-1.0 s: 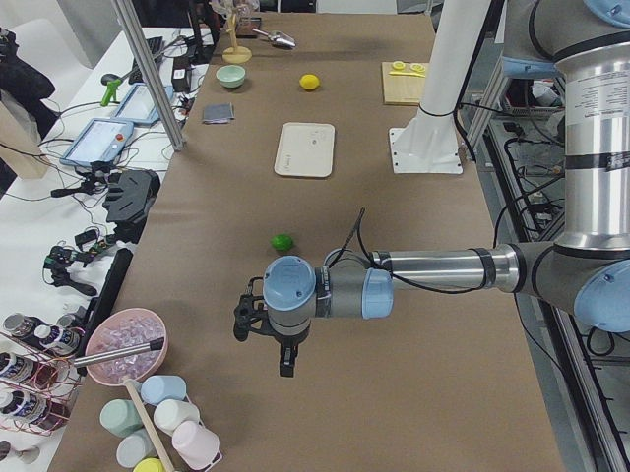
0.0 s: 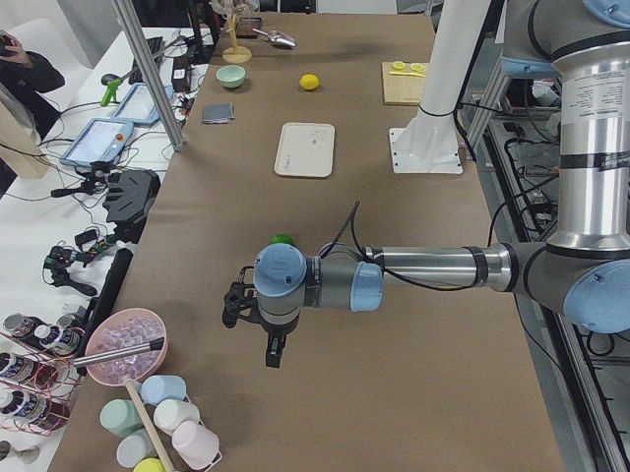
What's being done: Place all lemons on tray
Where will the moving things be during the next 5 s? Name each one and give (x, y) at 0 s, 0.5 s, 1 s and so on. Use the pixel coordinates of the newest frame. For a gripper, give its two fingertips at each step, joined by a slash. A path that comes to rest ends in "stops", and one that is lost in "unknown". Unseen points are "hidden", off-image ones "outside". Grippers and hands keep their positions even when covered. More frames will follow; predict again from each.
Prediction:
green lemon: (282, 242) hidden hidden hidden (282, 242) (282, 242) (282, 242) (282, 240) (281, 224) (282, 203) (291, 169)
yellow lemon: (309, 82) (309, 82) (309, 82) (309, 82) (308, 82) (305, 83) (301, 84) (297, 87) (297, 103) (297, 115) hidden
left gripper: (273, 367)/(275, 358) (253, 324)/(256, 317) (257, 296)/(259, 289) (263, 269)/(266, 262) (269, 247)/(271, 240) (273, 248)/(275, 240) (276, 250)/(278, 240) (279, 248)/(281, 238) (278, 232)/(280, 222) (279, 212)/(282, 201) (288, 176)/(292, 167)
right gripper: outside (302, 32)/(302, 29) (304, 48)/(304, 45) (306, 66)/(305, 62) (307, 81)/(306, 77) (304, 84)/(303, 79) (301, 87)/(300, 82) (299, 92)/(298, 86) (300, 107)/(299, 101) (301, 121)/(300, 115) (302, 128)/(301, 122)

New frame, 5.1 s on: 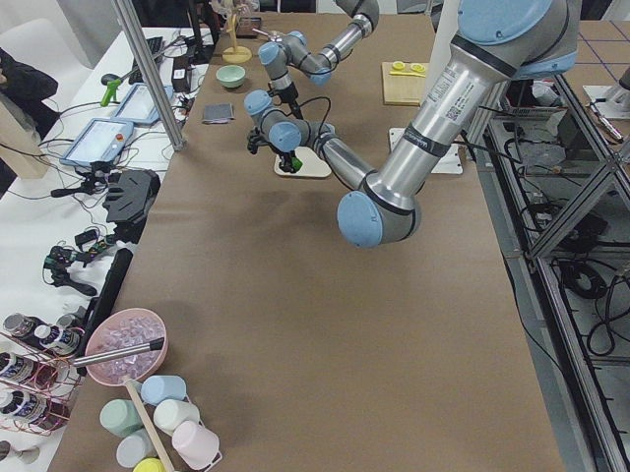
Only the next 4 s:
green lemon: (292, 164) (297, 160) (302, 156) (304, 155) (304, 156) hidden (304, 156) stops
left gripper: (289, 171)/(293, 162) (295, 167)/(298, 158) (301, 163)/(303, 154) (295, 168)/(298, 159) (274, 188)/(278, 180) (247, 219)/(250, 210) (235, 273)/(238, 263) (245, 318)/(248, 307) (251, 348)/(254, 336)
right gripper: (302, 129)/(301, 123) (295, 112)/(294, 107) (287, 95)/(287, 90) (290, 77)/(290, 73) (300, 58)/(300, 54) (307, 40)/(307, 37) (308, 22)/(308, 19) outside outside

